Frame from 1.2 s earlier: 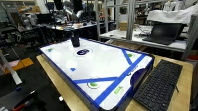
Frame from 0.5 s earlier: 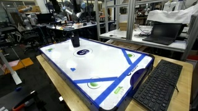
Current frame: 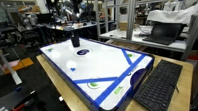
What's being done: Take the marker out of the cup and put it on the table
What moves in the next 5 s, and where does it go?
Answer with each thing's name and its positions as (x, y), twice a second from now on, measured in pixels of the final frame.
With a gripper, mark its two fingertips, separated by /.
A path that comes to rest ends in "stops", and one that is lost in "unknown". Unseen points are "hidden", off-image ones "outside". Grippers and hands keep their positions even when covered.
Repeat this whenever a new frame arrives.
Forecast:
black robot gripper: (51, 10)/(73, 10) (54, 14)/(74, 14) (57, 18)/(75, 17) (58, 21)/(74, 20) (59, 24)/(74, 23) (61, 27)/(74, 26) (63, 31)/(76, 29) (65, 30)/(77, 28) (67, 33)/(78, 31) (68, 35)/(77, 33) (69, 36)/(76, 35)

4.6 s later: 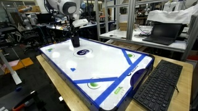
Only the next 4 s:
black and white marker: (74, 39) (74, 39) (73, 39) (73, 39) (74, 38) (77, 30) (79, 34) (77, 43) (76, 51)
black robot gripper: (69, 35)/(77, 34) (69, 36)/(75, 35) (71, 37)/(73, 36) (71, 37)/(73, 36) (71, 34)/(74, 34) (74, 25)/(77, 25) (76, 31)/(79, 30) (74, 39)/(77, 39) (73, 47)/(76, 46)

